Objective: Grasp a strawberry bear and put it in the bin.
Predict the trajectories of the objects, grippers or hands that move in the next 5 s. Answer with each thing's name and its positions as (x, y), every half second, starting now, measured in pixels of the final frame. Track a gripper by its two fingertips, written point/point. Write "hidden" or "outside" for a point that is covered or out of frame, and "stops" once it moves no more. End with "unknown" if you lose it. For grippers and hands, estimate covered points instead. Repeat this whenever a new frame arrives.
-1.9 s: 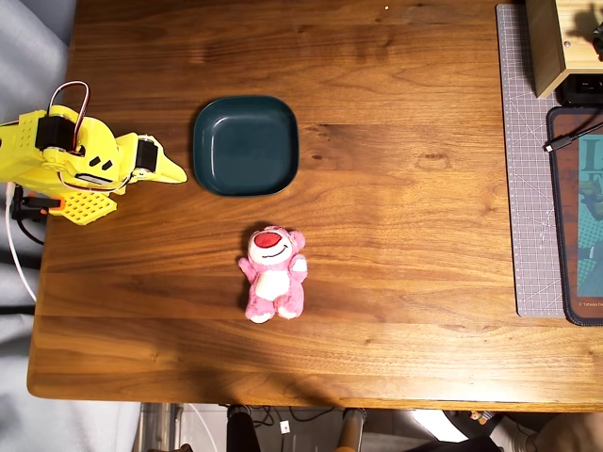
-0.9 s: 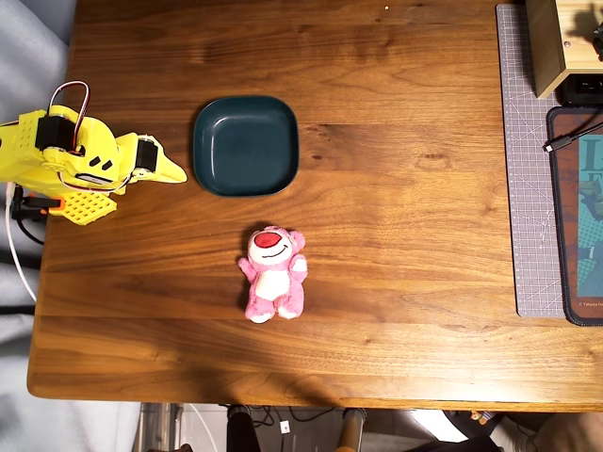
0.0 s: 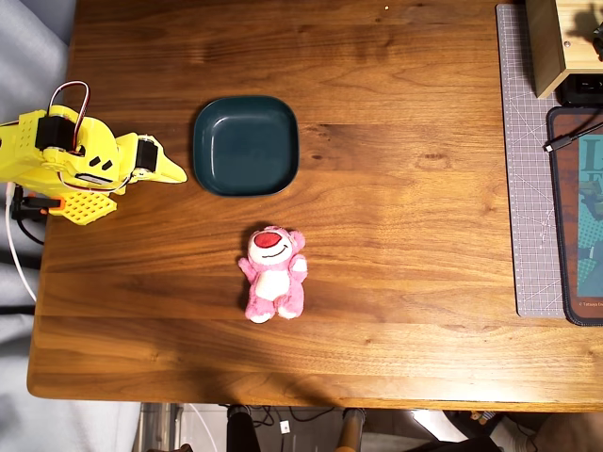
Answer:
yellow robot gripper: (186, 178)/(183, 178) (186, 178)/(183, 178) (186, 177)/(183, 177) (189, 176)/(186, 176) (217, 182)/(214, 181) (268, 228)/(247, 220) (299, 265)/(256, 249) (311, 282)/(256, 259) (319, 282)/(254, 257) (318, 279)/(253, 256) (314, 273)/(253, 254)

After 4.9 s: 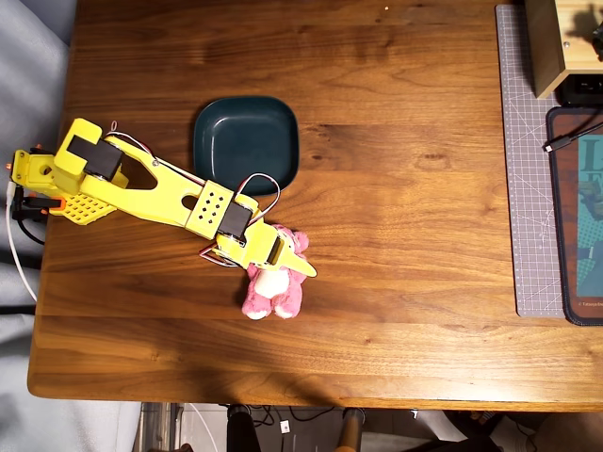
pink plush bear: (274, 271) (271, 270) (266, 255) (261, 239) (263, 162) (256, 126) (249, 112) (244, 96) (250, 96) (248, 127) (250, 123)
yellow robot gripper: (315, 274)/(253, 254) (309, 271)/(253, 254) (296, 253)/(249, 238) (283, 234)/(245, 222) (285, 156)/(240, 147) (277, 110)/(235, 113) (269, 95)/(227, 102) (262, 78)/(221, 88) (270, 77)/(228, 87) (270, 109)/(227, 114) (279, 109)/(227, 113)

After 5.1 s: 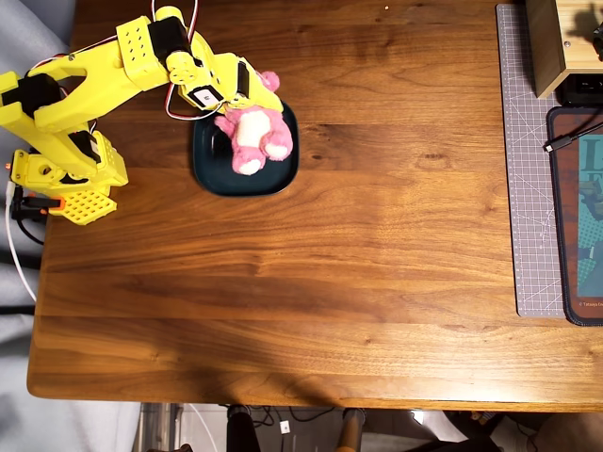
pink plush bear: (251, 121) (255, 132) (259, 140) stops
yellow robot gripper: (282, 108)/(227, 112) (292, 107)/(229, 115) (282, 106)/(217, 115) (188, 103)/(156, 108) (183, 145)/(173, 146) (187, 164)/(184, 165) (186, 173)/(183, 174) stops

